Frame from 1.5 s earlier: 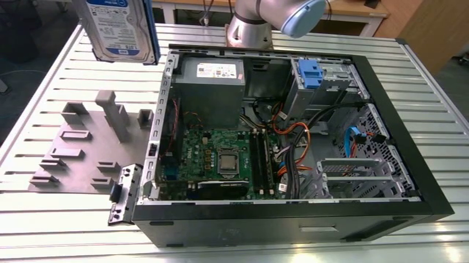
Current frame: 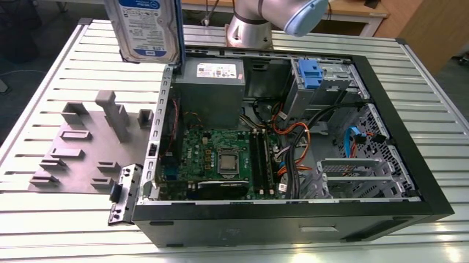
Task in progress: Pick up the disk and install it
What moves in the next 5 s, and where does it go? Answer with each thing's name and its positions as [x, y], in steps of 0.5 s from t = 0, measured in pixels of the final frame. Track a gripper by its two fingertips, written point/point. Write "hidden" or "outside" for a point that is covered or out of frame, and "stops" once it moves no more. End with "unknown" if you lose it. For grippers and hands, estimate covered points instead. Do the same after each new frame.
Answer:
hard disk in blue caddy: [146, 22] [156, 22] [166, 23] [176, 23] [188, 24] [200, 24] [213, 25] [223, 26] [234, 26] [245, 27] [255, 28]
gripper: outside outside outside outside outside/[188, 1] outside/[201, 1] outside/[214, 2] outside/[225, 3] outside/[238, 3] outside/[250, 4] outside/[261, 5]

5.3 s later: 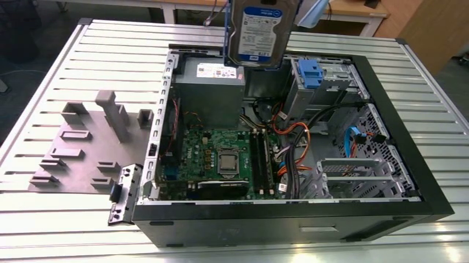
hard disk in blue caddy: [260, 28] [266, 28] [269, 28] [269, 29] [270, 30] [270, 32] [271, 35] [272, 40] [273, 46] [275, 51] [277, 56]
gripper: outside/[267, 5] outside/[275, 6] outside/[276, 6] outside/[276, 6] outside/[276, 6] [275, 0]/[276, 8] [276, 4]/[278, 12] [278, 8]/[279, 17] [279, 13]/[281, 23] [281, 19]/[283, 28] [283, 24]/[285, 35]

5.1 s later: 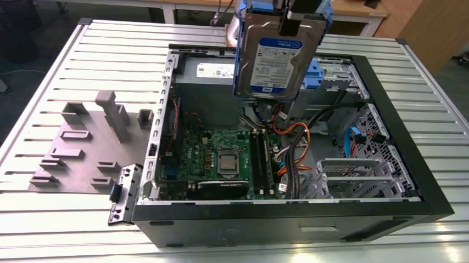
hard disk in blue caddy: [277, 57] [278, 63] [280, 70] [283, 78] [285, 87] [288, 95] [290, 102] [292, 110] [295, 118] [296, 122] [297, 122]
gripper: [283, 25]/[285, 36] [285, 32]/[287, 43] [287, 38]/[290, 50] [290, 45]/[292, 58] [292, 53]/[295, 67] [295, 63]/[298, 77] [298, 70]/[301, 85] [300, 78]/[303, 94] [303, 86]/[306, 103] stops

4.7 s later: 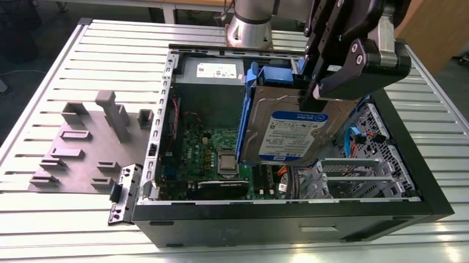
hard disk in blue caddy: [296, 122] [297, 122] [300, 122] [308, 123] [319, 123] [330, 123] [342, 124] [355, 125] [368, 125] [378, 126] [386, 126]
gripper: [304, 89]/[307, 106] [304, 89]/[308, 107] [308, 89]/[312, 107] [317, 89]/[322, 107] [328, 90]/[333, 107] [339, 90]/[345, 108] [353, 91]/[360, 108] [368, 92]/[376, 109] [383, 93]/[391, 110] [395, 94]/[404, 111] [411, 93]/[420, 109]

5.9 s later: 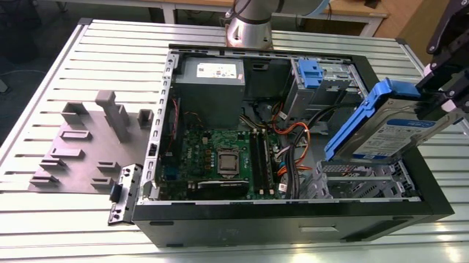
hard disk in blue caddy: [397, 126] [396, 129] [395, 132] [395, 134] [394, 137] [393, 138] [392, 140] [391, 141] [390, 142] [388, 144] [385, 147]
gripper: [416, 96]/[425, 113] [417, 98]/[426, 115] [418, 100]/[427, 117] [418, 106]/[427, 124] [415, 109]/[424, 127] [414, 111]/[422, 129] [414, 114]/[422, 131] [413, 115]/[421, 132] [412, 115]/[420, 133] [407, 120]/[415, 137] [403, 125]/[410, 142]

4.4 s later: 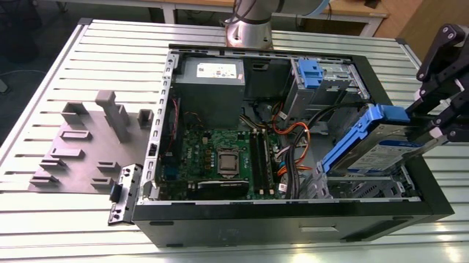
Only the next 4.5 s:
hard disk in blue caddy: [389, 143] [385, 147] [382, 150] [378, 153] [374, 156] [371, 159] [369, 161] [368, 162] stops
gripper: [408, 119]/[416, 137] [404, 124]/[412, 141] [399, 128]/[406, 146] [395, 133]/[401, 150] [390, 137]/[397, 154] [386, 141]/[392, 157] [383, 144]/[389, 161] stops

